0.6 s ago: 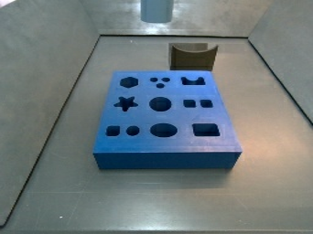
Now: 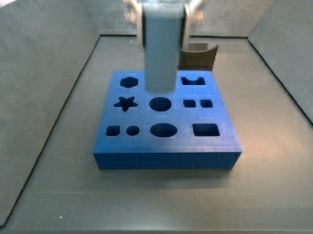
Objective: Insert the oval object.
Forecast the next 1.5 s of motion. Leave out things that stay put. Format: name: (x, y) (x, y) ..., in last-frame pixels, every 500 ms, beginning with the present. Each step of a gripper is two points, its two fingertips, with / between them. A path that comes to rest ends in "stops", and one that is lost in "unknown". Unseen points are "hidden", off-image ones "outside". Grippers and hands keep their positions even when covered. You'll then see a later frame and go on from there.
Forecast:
gray-blue oval peg: (162, 49) (168, 91) (168, 103) (166, 115)
robot gripper: (142, 46)/(184, 48) (150, 91)/(188, 92) (151, 104)/(187, 105) (150, 114)/(184, 117)

